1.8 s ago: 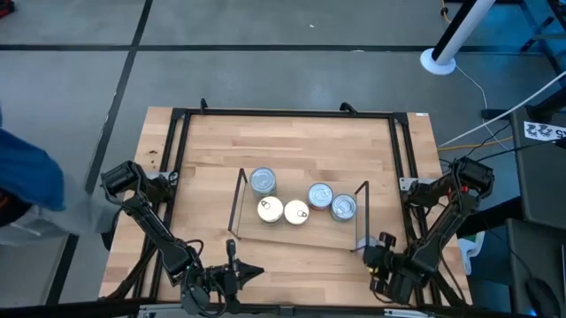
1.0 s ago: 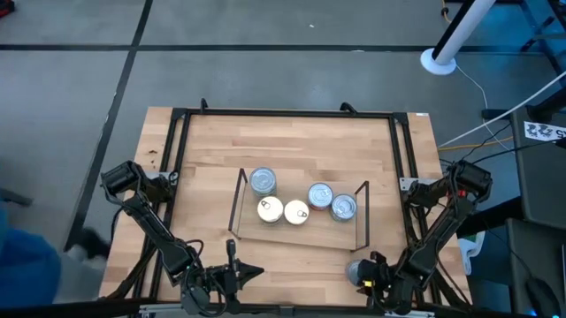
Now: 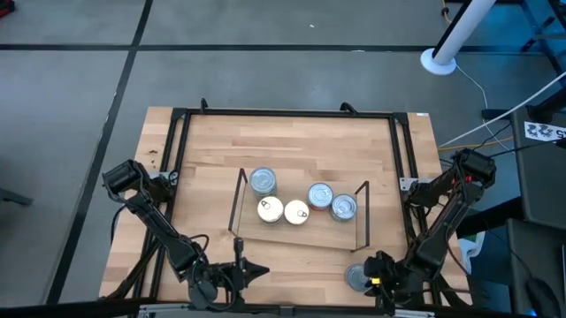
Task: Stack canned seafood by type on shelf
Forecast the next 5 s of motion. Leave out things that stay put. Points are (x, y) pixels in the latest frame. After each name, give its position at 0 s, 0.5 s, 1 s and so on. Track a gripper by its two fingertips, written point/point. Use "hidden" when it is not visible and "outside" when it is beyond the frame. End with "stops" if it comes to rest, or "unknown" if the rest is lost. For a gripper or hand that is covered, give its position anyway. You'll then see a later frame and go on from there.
red-labeled seafood can: (357, 276) (358, 276) (358, 276) (358, 276) (358, 276) (357, 277) (358, 278) (360, 283) (354, 287) (350, 284) (346, 281)
robot's left gripper: (270, 271)/(270, 271) (269, 271)/(269, 271) (269, 271)/(269, 271) (269, 271)/(269, 271) (269, 271)/(269, 271) (269, 271)/(269, 271) (269, 271)/(269, 271) (269, 271)/(269, 271) (269, 271)/(269, 271) (284, 274)/(284, 275) (315, 293)/(315, 293)
robot's right gripper: (365, 296)/(365, 288) (372, 277)/(374, 269) (370, 274)/(372, 267) (369, 275)/(371, 268) (369, 274)/(371, 268) (367, 273)/(370, 267) (368, 272)/(369, 270) (368, 272)/(368, 272) (359, 275)/(359, 275) (355, 272)/(355, 272) (352, 270)/(352, 270)

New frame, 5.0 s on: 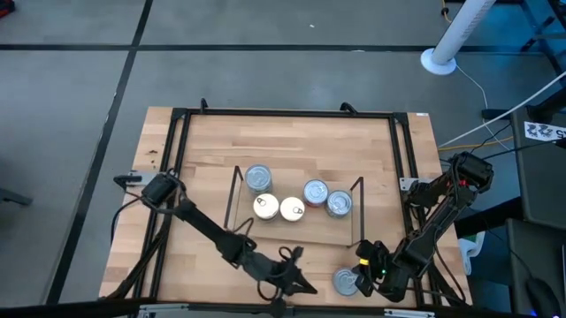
robot's left gripper: (315, 293)/(315, 293) (333, 301)/(333, 303) (336, 279)/(336, 288) (326, 272)/(329, 279) (324, 277)/(328, 283) (323, 277)/(328, 281) (322, 281)/(327, 284) (331, 286)/(337, 289) (329, 286)/(335, 289) (329, 280)/(335, 284) (329, 276)/(332, 278)

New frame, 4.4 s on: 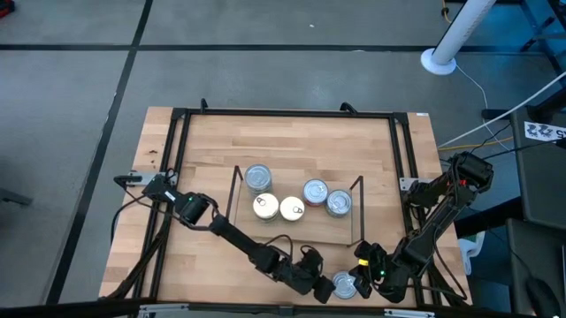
robot's left gripper: (330, 283)/(335, 288) (329, 275)/(334, 278) (330, 277)/(330, 277) stops
robot's right gripper: (349, 273)/(349, 273) (349, 273)/(349, 273) (349, 272)/(349, 272) (348, 272)/(348, 271) (351, 282)/(358, 274) (349, 288)/(358, 280) (344, 296)/(353, 289) (342, 295)/(350, 288) (339, 298)/(347, 292) (335, 293)/(344, 290) (333, 286)/(343, 283)

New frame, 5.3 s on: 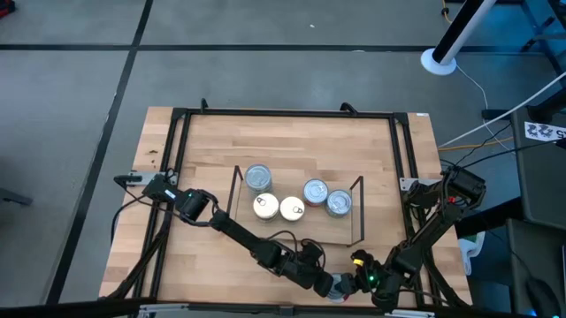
red-labeled seafood can: (336, 289) (338, 291) (338, 292) (338, 293) (336, 296) (330, 300) (324, 276) (317, 245) (314, 210) (320, 186) (320, 186)
robot's left gripper: (328, 274)/(328, 274) (332, 278)/(332, 278) (332, 278)/(332, 278) (333, 279)/(333, 279) (333, 284)/(334, 284) (334, 285)/(334, 286) (327, 267)/(327, 268) (311, 237)/(311, 238) (300, 187)/(301, 188) (299, 174)/(299, 175) (294, 163)/(293, 164)
robot's right gripper: (333, 285)/(342, 283) (336, 286)/(341, 284) (336, 286)/(341, 284) (337, 289)/(341, 287) (336, 295)/(340, 292) (332, 301)/(334, 296) (331, 301)/(332, 294) (324, 273)/(326, 264) (317, 215)/(320, 207) (323, 186)/(322, 180) (321, 184)/(320, 179)

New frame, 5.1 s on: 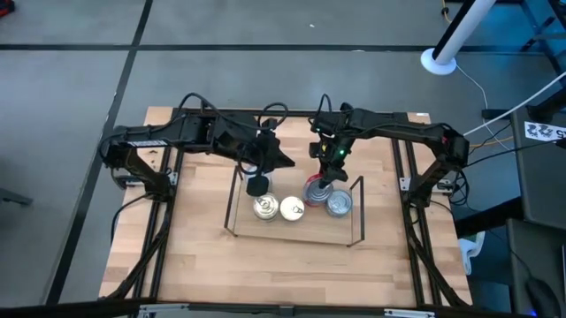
robot's left gripper: (294, 164)/(294, 164) (294, 165)/(294, 165) (293, 165)/(293, 166) (293, 165)/(293, 166) (293, 165)/(293, 166) (289, 162)/(289, 163) (237, 144)/(237, 145) (218, 161)/(218, 162) (211, 166)/(211, 166) (218, 167)/(218, 168) (220, 161)/(220, 161)
robot's right gripper: (320, 186)/(318, 181) (319, 190)/(317, 186) (319, 191)/(317, 186) (319, 190)/(317, 184) (318, 187)/(317, 177) (317, 177)/(317, 165) (329, 167)/(326, 153) (350, 153)/(348, 133) (366, 164)/(368, 148) (369, 172)/(370, 158) (362, 175)/(363, 161)

